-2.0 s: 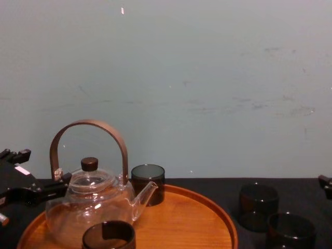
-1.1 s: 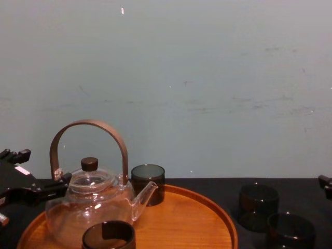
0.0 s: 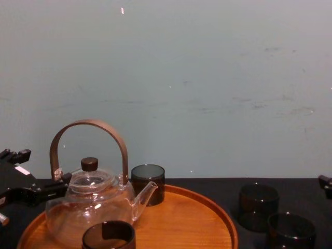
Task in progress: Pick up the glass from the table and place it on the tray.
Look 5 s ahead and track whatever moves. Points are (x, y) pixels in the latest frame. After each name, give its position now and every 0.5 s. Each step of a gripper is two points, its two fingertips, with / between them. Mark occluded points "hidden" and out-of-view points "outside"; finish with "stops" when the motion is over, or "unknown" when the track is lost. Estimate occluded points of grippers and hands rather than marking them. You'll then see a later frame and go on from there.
right gripper: (322, 181)/(331, 162) (319, 182)/(331, 163) (307, 189)/(331, 168) (288, 212)/(323, 188) (296, 228)/(330, 205) (299, 237)/(331, 216) (292, 238)/(324, 219) (285, 240)/(316, 222) (276, 242)/(308, 224) (267, 243)/(299, 225) (267, 243)/(297, 226)

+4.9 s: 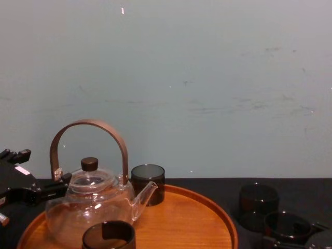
dark smoked glass cup: (287, 237) (287, 237) (287, 237) (281, 228) (262, 223) (239, 224) (218, 226) (201, 230) (189, 232) (180, 235) (176, 240)
right gripper: (267, 243)/(297, 226) (267, 242)/(296, 226) (267, 242)/(296, 226) (262, 234)/(290, 216) (242, 229)/(273, 210) (220, 231)/(250, 211) (198, 235)/(228, 213) (182, 239)/(211, 217) (170, 242)/(199, 220) (161, 247)/(190, 224) (157, 248)/(186, 229)

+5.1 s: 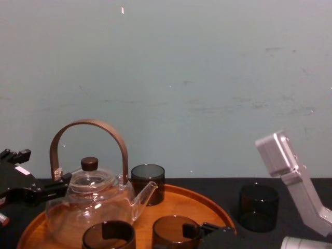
right gripper: (157, 248)/(186, 230) (157, 248)/(187, 231) (158, 247)/(190, 223) (178, 241)/(209, 216) (208, 236)/(239, 212) (236, 227)/(267, 208) (264, 218)/(294, 204) (270, 213)/(300, 200) (262, 210)/(291, 197) (254, 207)/(282, 195) (246, 206)/(272, 193)

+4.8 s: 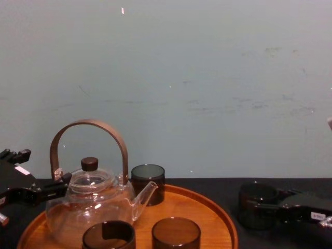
right gripper: (249, 206)/(276, 194) (241, 204)/(267, 192) (240, 204)/(264, 192) (238, 204)/(262, 193) stops

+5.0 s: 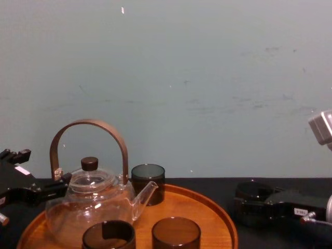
dark smoked glass cup: (253, 204) (247, 199) (232, 190) (224, 190) (216, 189) (210, 189) (210, 189) (210, 189) (209, 188) (208, 185) (206, 182)
right gripper: (237, 204)/(260, 193) (230, 200)/(253, 188) (215, 191)/(239, 178) (207, 191)/(231, 178) (199, 191)/(222, 178) (193, 190)/(216, 177) (193, 190)/(216, 177) (193, 190)/(216, 177) (192, 189)/(215, 176) (191, 187)/(214, 172) (190, 185)/(213, 169)

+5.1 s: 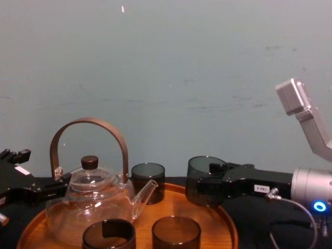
dark smoked glass cup: (206, 182) (202, 190) (199, 197) (198, 201) (198, 205) (197, 208) stops
right gripper: (189, 184)/(213, 168) (185, 193)/(208, 177) (183, 200)/(205, 184) (182, 200)/(205, 184) (184, 193)/(208, 177) (186, 187)/(210, 170) (202, 186)/(227, 167) (222, 185)/(248, 166) (246, 186)/(271, 166) (266, 190)/(291, 171) (266, 190)/(291, 171)

